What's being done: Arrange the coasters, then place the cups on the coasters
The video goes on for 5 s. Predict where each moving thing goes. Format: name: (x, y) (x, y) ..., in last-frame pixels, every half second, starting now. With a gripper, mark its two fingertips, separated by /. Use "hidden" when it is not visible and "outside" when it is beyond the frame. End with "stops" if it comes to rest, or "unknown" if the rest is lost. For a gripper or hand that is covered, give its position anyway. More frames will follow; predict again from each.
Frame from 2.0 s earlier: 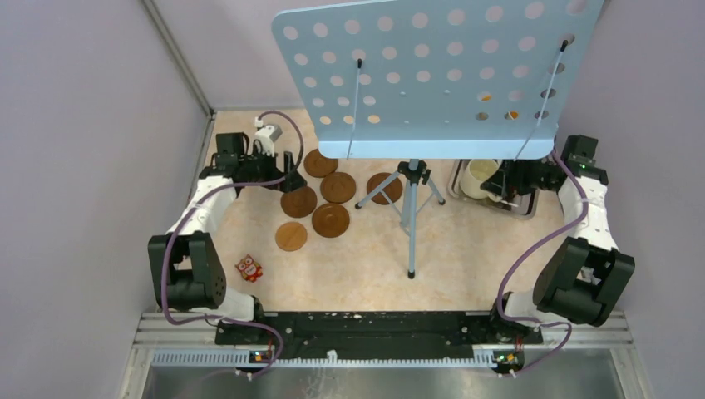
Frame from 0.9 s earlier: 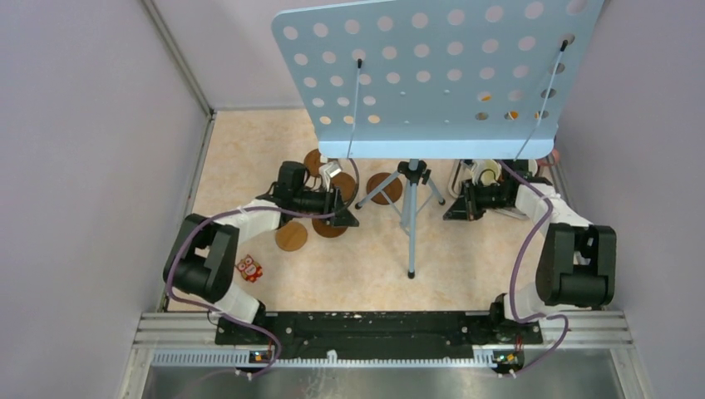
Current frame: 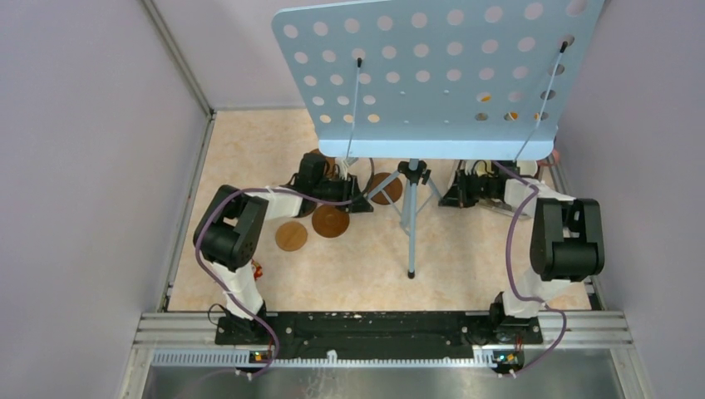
light blue music stand: (427, 127) (430, 119) (427, 112) (426, 109) (426, 108) (423, 100) (417, 90) (414, 81) (411, 71) (410, 61) (406, 55)
robot's left gripper: (369, 206)/(374, 208) (371, 198)/(375, 200) (362, 187)/(371, 188) (365, 193)/(369, 193) (374, 187)/(380, 187) (371, 181)/(378, 180) (371, 168)/(378, 167) (371, 160)/(378, 160) (368, 144)/(376, 144) (364, 136)/(372, 135) (356, 128)/(365, 127)
robot's right gripper: (439, 203)/(439, 203) (438, 195)/(438, 195) (435, 184)/(435, 183) (429, 190)/(429, 190) (428, 184)/(428, 184) (430, 171)/(430, 171) (426, 157)/(426, 157) (422, 144)/(422, 144) (415, 130)/(415, 130) (411, 116)/(411, 116) (405, 114)/(406, 114)

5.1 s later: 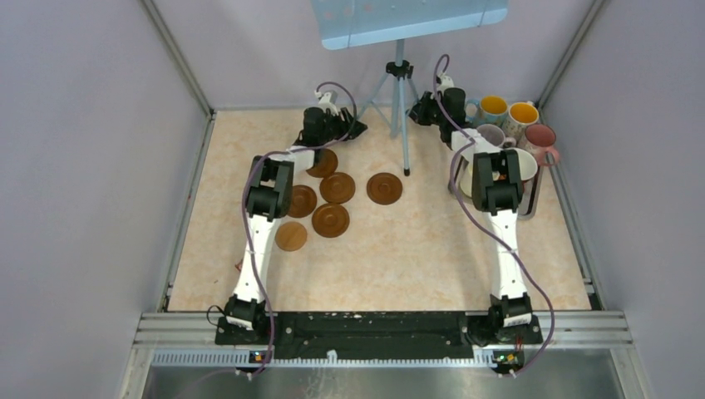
dark wooden coaster: (321, 163) (321, 163) (321, 163) (321, 163) (321, 163) (321, 163) (319, 166) (302, 195) (281, 201) (272, 195) (271, 193)
dark wooden coaster: (384, 188) (384, 188) (384, 188) (384, 188) (384, 188) (384, 188) (384, 188) (380, 200) (367, 216) (364, 218) (369, 214)
dark wooden coaster: (298, 202) (298, 202) (298, 202) (298, 202) (298, 202) (298, 202) (298, 202) (279, 223) (266, 236) stops
light wooden coaster: (291, 236) (291, 236) (291, 236) (291, 236) (291, 236) (291, 236) (291, 236) (288, 254) (288, 261) stops
robot's left gripper: (356, 126)/(365, 125) (348, 135)/(360, 134) (330, 139)/(348, 142) (297, 164)/(319, 175) (302, 158)/(320, 171) (303, 148)/(321, 158) (305, 159)/(315, 165) (291, 184)/(300, 191) (266, 198)/(276, 202) (254, 186)/(266, 190) (258, 174)/(278, 183)
robot's right gripper: (405, 113)/(406, 113) (405, 125)/(411, 125) (413, 126)/(427, 124) (416, 168)/(430, 160) (387, 194)/(396, 187) (379, 195)/(389, 187) (378, 200)/(389, 191) (360, 209)/(367, 200) (342, 228)/(347, 219) (357, 221)/(363, 212) (368, 213)/(375, 205)

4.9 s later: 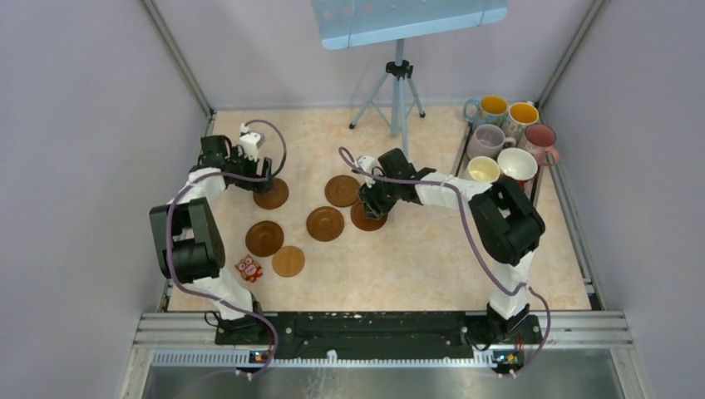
dark wooden coaster: (343, 191) (343, 191) (343, 191) (328, 193) (323, 195) stops
dark wooden coaster: (369, 214) (369, 214) (369, 214) (369, 214) (369, 210) (370, 195) stops
robot's left gripper: (255, 177)/(275, 185) (316, 168)/(333, 184) (325, 178)/(338, 191) (310, 184)/(320, 193) (309, 187)/(319, 196) (308, 188)/(319, 197) (304, 187)/(320, 199) (265, 174)/(286, 186) (238, 220)/(260, 229) (238, 229)/(260, 239) (242, 231)/(259, 240)
robot's right gripper: (366, 215)/(373, 206) (390, 214)/(401, 205) (388, 210)/(403, 201) (373, 210)/(387, 199) (372, 202)/(383, 194) (375, 187)/(384, 181) (373, 186)/(385, 178) (352, 181)/(365, 170) (328, 223)/(340, 207) stops

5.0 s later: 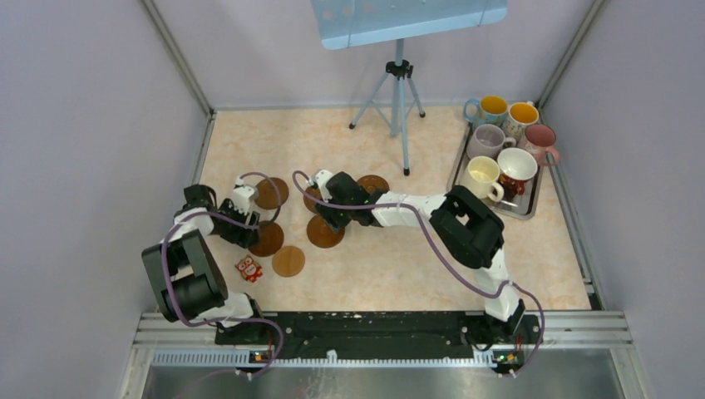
dark wooden coaster: (325, 230) (339, 231) (358, 233) (362, 233) (364, 231) (366, 231) stops
light wooden coaster: (289, 261) (289, 261) (289, 261) (289, 261) (289, 261) (294, 259) (306, 251) (320, 241) stops
robot's left gripper: (242, 232)/(259, 240) (250, 230)/(262, 237) (253, 227)/(264, 235) (252, 221)/(268, 234) (286, 234)/(294, 255) (298, 240)/(303, 258) (315, 234)/(321, 250) (324, 223)/(331, 239) (324, 221)/(333, 239) (319, 220)/(328, 230) (314, 218)/(322, 225)
robot's right gripper: (328, 223)/(338, 212) (345, 225)/(353, 216) (365, 227)/(373, 219) (368, 226)/(376, 218) (370, 225)/(378, 217) (372, 224)/(380, 216) (374, 223)/(383, 215) (374, 223)/(383, 215) (374, 223)/(383, 215) (374, 224)/(385, 214) (380, 220)/(393, 209)

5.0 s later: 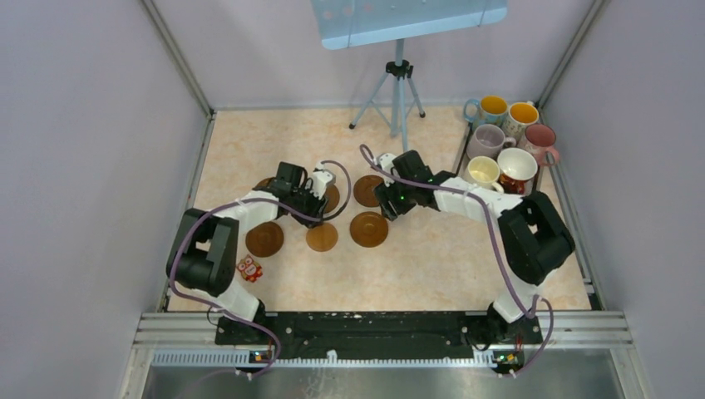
robot's left gripper: (314, 216)/(322, 223) (314, 211)/(325, 220) (317, 211)/(328, 221) (318, 219)/(325, 227) (312, 221)/(323, 237) (306, 201)/(323, 222) (304, 200)/(322, 220) (302, 199)/(322, 219) (301, 196)/(321, 216) (301, 193)/(321, 213) (300, 189)/(320, 210)
robot's right gripper: (384, 214)/(397, 204) (408, 208)/(421, 200) (408, 209)/(420, 201) (410, 215)/(422, 207) (418, 213)/(429, 206) (441, 193)/(455, 188) (440, 196)/(457, 190) (438, 197)/(454, 192) (444, 195)/(451, 193) (444, 202)/(449, 199) (447, 216)/(452, 211)

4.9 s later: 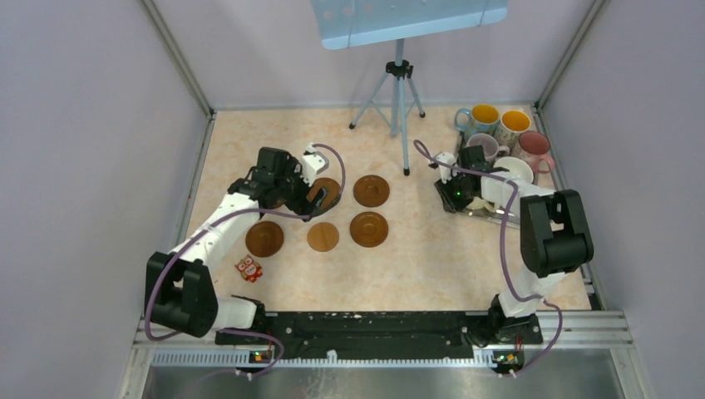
metal tray: (497, 174) (496, 180) (494, 190) (492, 200) (490, 210) (489, 219) stops
blue mug with yellow interior: (481, 120) (476, 128) (469, 139) (465, 149) (462, 158) (458, 168) stops
patterned mug with orange interior: (512, 127) (508, 132) (502, 141) (499, 149) (496, 158) (494, 167) stops
pink mug: (532, 151) (530, 155) (528, 163) (526, 170) (524, 178) (522, 187) stops
lilac mug: (481, 152) (479, 160) (477, 172) (475, 182) (472, 191) (470, 201) stops
cream mug: (480, 188) (481, 197) (481, 211) (481, 223) (480, 234) (478, 245) stops
red mug with white interior: (511, 177) (512, 184) (513, 194) (513, 203) (512, 213) (511, 223) stops
robot's right gripper: (445, 211)/(451, 207) (450, 226)/(455, 220) (454, 243)/(458, 236) (458, 257)/(462, 246) (462, 275)/(465, 263) (460, 283)/(463, 270) (437, 261)/(440, 248) (492, 197)/(507, 181) (545, 201)/(561, 189) (542, 207)/(556, 194) (532, 211)/(541, 202)

